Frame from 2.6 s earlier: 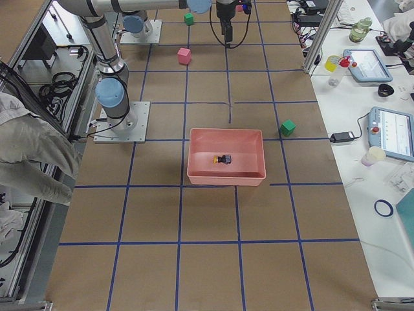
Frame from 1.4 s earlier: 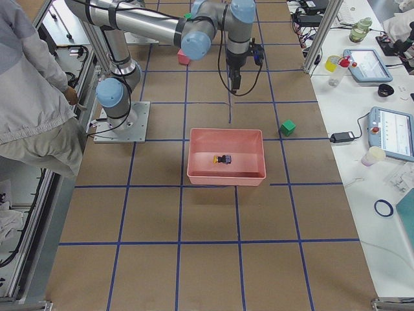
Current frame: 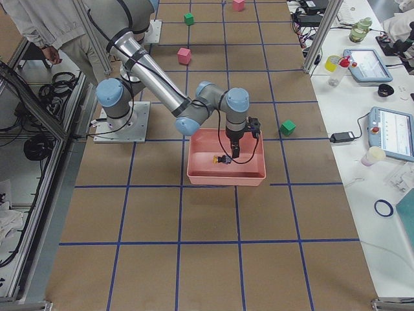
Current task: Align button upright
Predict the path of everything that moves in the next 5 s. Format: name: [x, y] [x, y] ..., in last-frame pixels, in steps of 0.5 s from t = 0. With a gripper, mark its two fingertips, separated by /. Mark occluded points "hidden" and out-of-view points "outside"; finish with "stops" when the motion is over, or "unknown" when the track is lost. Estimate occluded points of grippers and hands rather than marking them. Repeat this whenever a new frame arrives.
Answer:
robot's right gripper: [232, 142]/[234, 158] [233, 144]/[235, 160] [230, 145]/[232, 160] [227, 144]/[228, 160] stops

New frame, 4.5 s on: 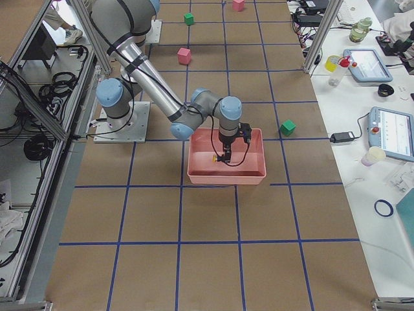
yellow-capped black push button: [222, 159] [222, 159] [222, 159] [222, 159] [222, 159] [222, 158] [223, 156] [226, 149] [229, 142] [232, 126] [236, 82]
robot's right gripper: [225, 144]/[226, 159] [226, 144]/[227, 160] [226, 145]/[227, 161] [226, 146]/[227, 162] [226, 147]/[227, 163] [225, 147]/[226, 163] [225, 150]/[226, 162] [226, 152]/[226, 159] [229, 149]/[230, 156] [238, 124]/[239, 131] [242, 78]/[243, 84]

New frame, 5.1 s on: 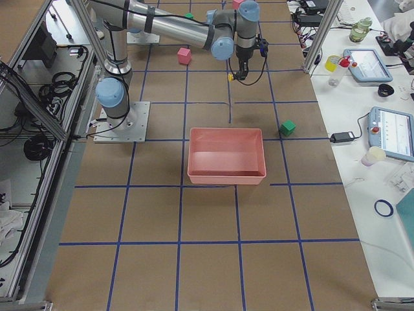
yellow-capped black push button: [236, 76] [230, 71] [225, 65] [221, 64] stops
robot's left gripper: outside outside outside outside outside outside outside outside/[228, 0] [227, 13]/[227, 20] [221, 30]/[221, 38] [217, 45]/[217, 53]
robot's right gripper: [241, 73]/[242, 79] [234, 58]/[234, 63] [229, 59]/[228, 64] [224, 64]/[224, 69] [223, 65]/[223, 69] [225, 58]/[225, 68] [233, 55]/[233, 67] [224, 44]/[226, 57] [219, 33]/[222, 45] stops

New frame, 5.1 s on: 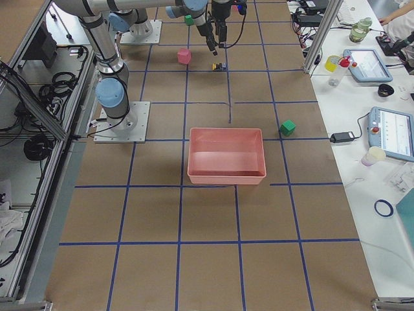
robot's left gripper: [217, 47]/[217, 55] [213, 60]/[214, 67] [214, 64]/[216, 71] [218, 67]/[218, 70] [219, 63]/[220, 67] [219, 61]/[223, 64] [221, 60]/[227, 61] [220, 60]/[226, 61] [218, 62]/[224, 62] [218, 62]/[225, 63] [220, 54]/[234, 55]

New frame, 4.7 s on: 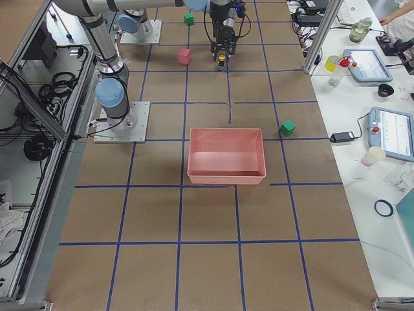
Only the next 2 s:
robot's left gripper: [217, 61]/[227, 62] [224, 49]/[238, 50] [230, 23]/[240, 26] outside outside

